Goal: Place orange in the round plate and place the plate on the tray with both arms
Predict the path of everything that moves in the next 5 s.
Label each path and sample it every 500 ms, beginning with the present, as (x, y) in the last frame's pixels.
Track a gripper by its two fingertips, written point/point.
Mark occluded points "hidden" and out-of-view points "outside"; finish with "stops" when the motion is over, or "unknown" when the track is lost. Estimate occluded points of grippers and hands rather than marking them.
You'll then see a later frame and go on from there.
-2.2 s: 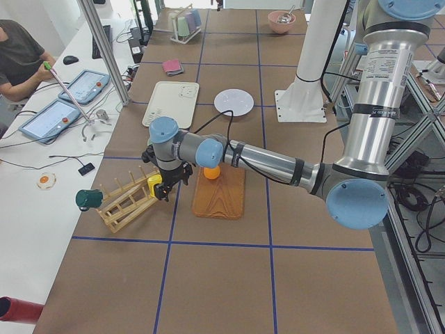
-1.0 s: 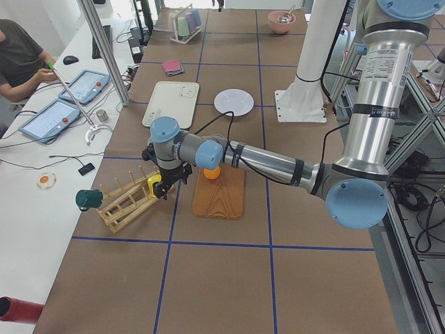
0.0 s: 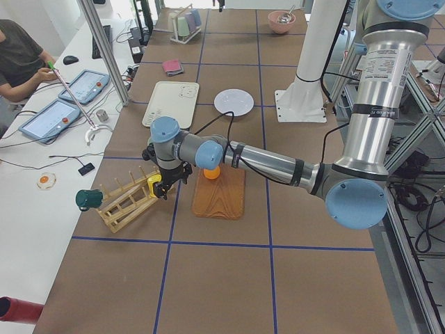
orange: (212, 170) (212, 170) (212, 170) (212, 170) (212, 170) (212, 170) (212, 170) (212, 170) (212, 170) (212, 170) (211, 160)
robot's left gripper: (166, 198)/(184, 184) (166, 198)/(184, 184) (176, 186)/(191, 172) (196, 166)/(208, 153) (206, 168)/(217, 156) (208, 173)/(220, 160) (209, 174)/(220, 161) (208, 174)/(220, 161) (206, 175)/(218, 163) stops

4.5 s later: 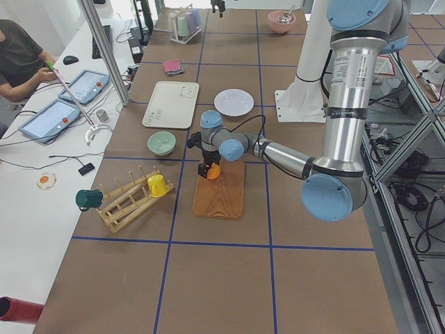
orange: (212, 170) (211, 160) (210, 149) (211, 135) (219, 112) (227, 97) (232, 100) stops
robot's left gripper: (205, 177)/(216, 165) (204, 177)/(215, 165) (205, 172)/(214, 163) (204, 136)/(210, 125) (217, 107)/(222, 97) (222, 102)/(227, 93) (229, 105)/(233, 97) (230, 105)/(235, 97) (230, 105)/(235, 98) (228, 105)/(234, 95) (227, 101)/(234, 90)
robot's right gripper: (221, 18)/(214, 14) (221, 18)/(214, 14) (221, 18)/(214, 14) (220, 18)/(213, 14) (219, 21)/(212, 18) (219, 23)/(212, 19) (219, 24)/(212, 20) (219, 25)/(212, 21) (219, 25)/(213, 21) (219, 25)/(213, 21) (217, 28)/(210, 24)

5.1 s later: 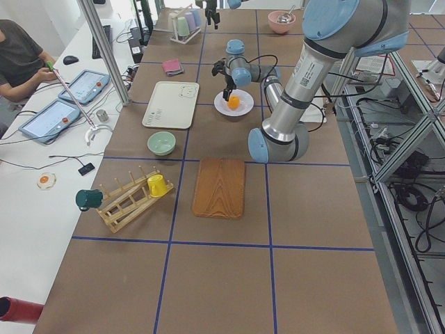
orange: (234, 102) hidden hidden hidden hidden (234, 102) (234, 102) (233, 102) (232, 102) (231, 102) (215, 96)
round white plate: (234, 102) (234, 102) (234, 102) (234, 102) (234, 102) (234, 102) (234, 102) (234, 102) (233, 101) (232, 100) (218, 95)
robot's left gripper: (227, 101)/(234, 90) (218, 110)/(227, 99) (212, 116)/(222, 104) (210, 123)/(219, 111) (203, 128)/(211, 115) (190, 143)/(200, 129) (188, 147)/(198, 132) stops
robot's right gripper: (216, 30)/(210, 26) (216, 52)/(211, 48) (221, 74)/(219, 72) (222, 77)/(223, 79) (225, 77)/(227, 82) (235, 81)/(236, 87) (236, 84)/(238, 89) (236, 89)/(237, 93) (235, 92)/(236, 94) (234, 92)/(234, 92) (228, 88)/(228, 88)

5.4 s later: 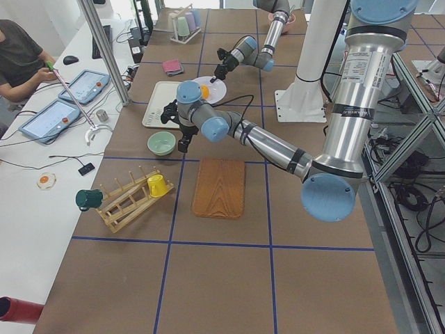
orange: (203, 92) (187, 96) (172, 100) (164, 102) (165, 102) (165, 102) (165, 102) (165, 102) (165, 102) (165, 102) hidden
round white plate: (207, 90) (192, 95) (177, 99) (170, 101) stops
robot's left gripper: (185, 151)/(195, 135) (185, 152)/(194, 136) (183, 152)/(193, 135) (182, 151)/(192, 135) (180, 152)/(191, 136) (172, 163)/(187, 150) (171, 174)/(187, 161) (173, 180)/(190, 167) (172, 187)/(190, 174) (176, 190)/(194, 175) (176, 189)/(193, 174)
robot's right gripper: (210, 83)/(211, 84) (183, 87)/(183, 88) (178, 92)/(179, 93) (186, 78)/(192, 83) (194, 57)/(199, 62) (204, 37)/(202, 36) (214, 23)/(208, 18) (214, 14)/(207, 9) (215, 8)/(208, 4) (217, 5)/(210, 1) (216, 4)/(209, 0)

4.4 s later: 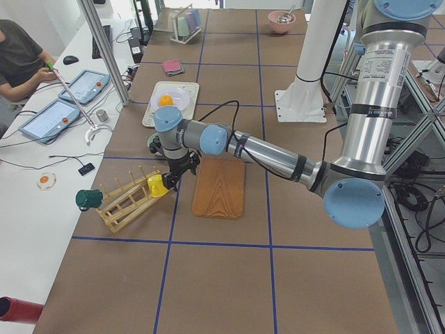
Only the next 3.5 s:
robot's left gripper: (176, 190)/(193, 175) (176, 190)/(193, 175) (175, 184)/(192, 169) (176, 179)/(193, 164) (177, 182)/(194, 167) (176, 177)/(193, 162) stops

